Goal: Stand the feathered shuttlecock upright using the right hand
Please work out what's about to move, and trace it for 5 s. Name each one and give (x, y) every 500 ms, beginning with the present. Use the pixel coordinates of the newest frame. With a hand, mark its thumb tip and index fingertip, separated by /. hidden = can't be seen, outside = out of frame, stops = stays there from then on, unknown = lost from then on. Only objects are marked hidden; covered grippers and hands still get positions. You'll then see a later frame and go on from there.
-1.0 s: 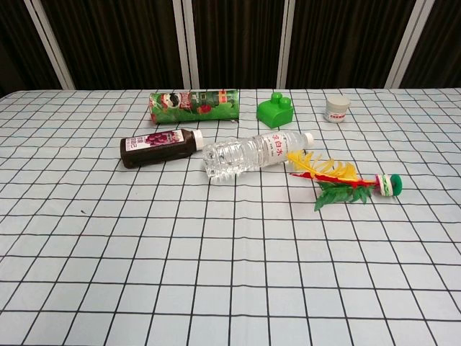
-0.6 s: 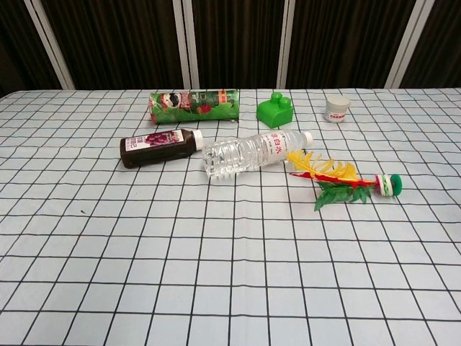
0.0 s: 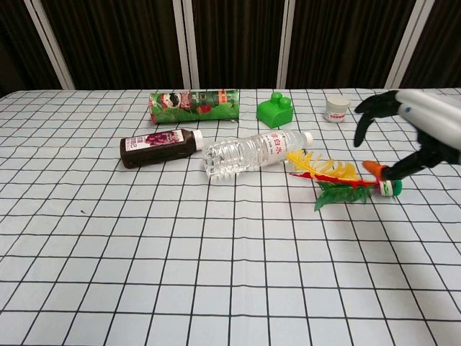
colorful feathered shuttlecock: (346, 181) (346, 181) (346, 181) (346, 181) (346, 181) (346, 181) (346, 185) (360, 159) (428, 133) (448, 128) (410, 123)
right robot hand: (364, 164)/(357, 145) (304, 180)/(302, 168) (287, 177)/(287, 167) (286, 177)/(289, 171) (282, 172)/(286, 167) (284, 179)/(285, 171) (292, 177)/(295, 173) (334, 122)/(338, 118) outside outside outside

